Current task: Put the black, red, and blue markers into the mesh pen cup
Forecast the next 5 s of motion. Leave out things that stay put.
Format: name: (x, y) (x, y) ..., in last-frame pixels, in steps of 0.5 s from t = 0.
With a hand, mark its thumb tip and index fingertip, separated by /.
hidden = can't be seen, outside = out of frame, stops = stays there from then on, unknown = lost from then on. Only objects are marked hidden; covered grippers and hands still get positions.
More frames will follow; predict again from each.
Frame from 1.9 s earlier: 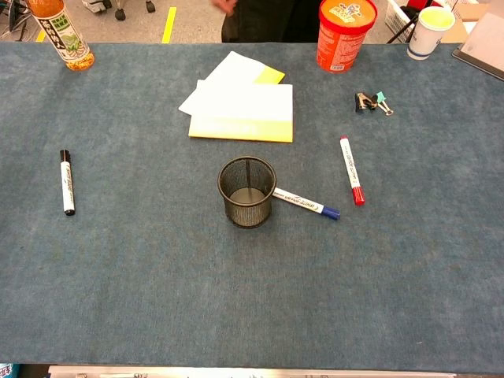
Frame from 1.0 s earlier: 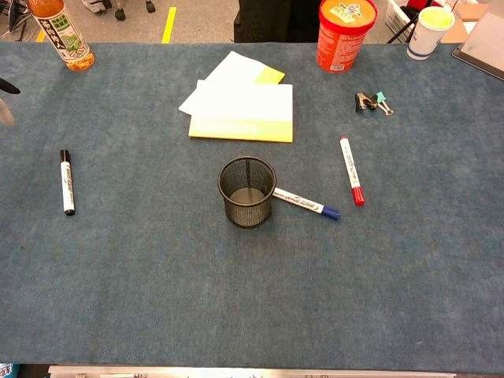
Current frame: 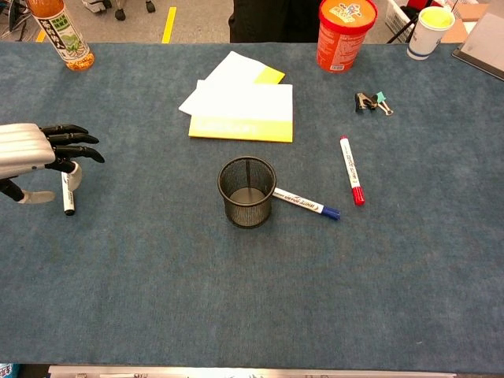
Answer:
black marker: (68, 183) (68, 183) (68, 183) (68, 183) (65, 185) (66, 188) (76, 181) (106, 164) (159, 159) (210, 151) (261, 159)
left robot hand: (54, 196)/(72, 189) (56, 202)/(73, 197) (59, 205)/(76, 200) (61, 208)/(77, 202) (64, 211)/(75, 205) (70, 213)/(80, 208) (75, 195)/(83, 186) (100, 165)/(109, 152) (153, 147)/(162, 133) (210, 134)/(216, 119) (267, 143)/(272, 127)

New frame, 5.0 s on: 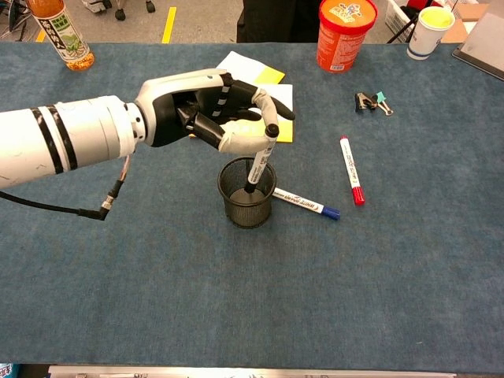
black marker: (261, 159) (258, 185) (255, 196) stops
red marker: (352, 171) (352, 171) (352, 171) (352, 171) (352, 171) (352, 171) (352, 171) (365, 172) (331, 143) (287, 117) (269, 143)
left robot hand: (267, 143)/(272, 127) (248, 158)/(270, 122) (187, 161)/(221, 115) (135, 169)/(173, 122) (119, 171)/(157, 125) (109, 171)/(147, 124) (105, 171)/(143, 124) (103, 169)/(140, 122) (97, 170)/(134, 125) stops
right robot hand: outside outside (502, 106)/(490, 69) (461, 154)/(432, 120) (414, 185)/(389, 165) (379, 194)/(361, 183) (364, 195)/(348, 187) (363, 194)/(357, 187) (333, 163)/(330, 151) (285, 127)/(289, 107) (264, 148)/(273, 132)

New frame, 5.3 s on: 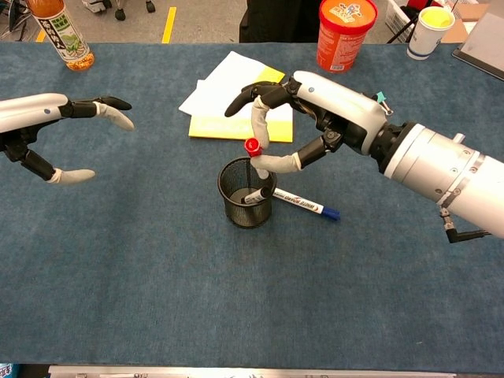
red marker: (257, 159) (244, 194) (250, 196) stops
blue marker: (306, 203) (306, 203) (306, 203) (306, 203) (306, 203) (305, 203) (305, 200) (315, 190) (331, 180) stops
left robot hand: (95, 173)/(133, 128) (93, 173)/(130, 129) (93, 170)/(130, 125) (100, 175)/(137, 131) (97, 175)/(134, 130) (92, 173)/(129, 128) (90, 172)/(128, 128) (88, 173)/(126, 129) (88, 175)/(125, 131) (88, 176)/(127, 131) (84, 174)/(122, 130)
right robot hand: (251, 161)/(263, 146) (239, 169)/(218, 136) (294, 131)/(276, 97) (373, 167)/(359, 154) (364, 200)/(334, 189) (337, 209)/(303, 199) (331, 214)/(298, 202) (346, 201)/(314, 187) (367, 189)/(334, 171) (369, 197)/(332, 176) (360, 200)/(324, 180)

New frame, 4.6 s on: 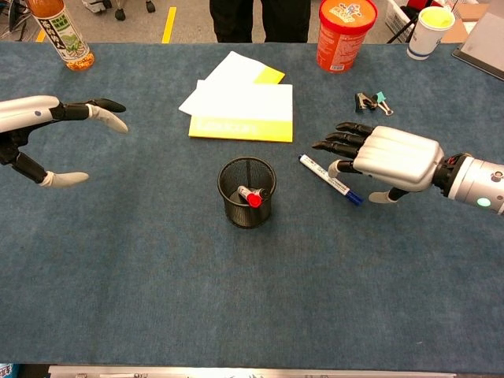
blue marker: (331, 180) (329, 179) (329, 178) (329, 177) (331, 176) (331, 176) (329, 177) (331, 174) (306, 164) (270, 124) (267, 136)
left robot hand: (88, 176)/(127, 132) (83, 173)/(121, 129) (80, 174)/(118, 129) (78, 174)/(116, 128) (77, 174)/(116, 129) (78, 173)/(116, 128) (75, 172)/(113, 127) (73, 169)/(110, 124) (73, 167)/(111, 122) stops
right robot hand: (369, 198)/(332, 176) (359, 200)/(323, 181) (351, 198)/(326, 186) (344, 195)/(330, 189) (347, 194)/(334, 187) (351, 196)/(335, 187) (345, 199)/(330, 190) (339, 193)/(326, 185) (319, 168)/(311, 159) (285, 125)/(278, 109) (282, 137)/(273, 121)

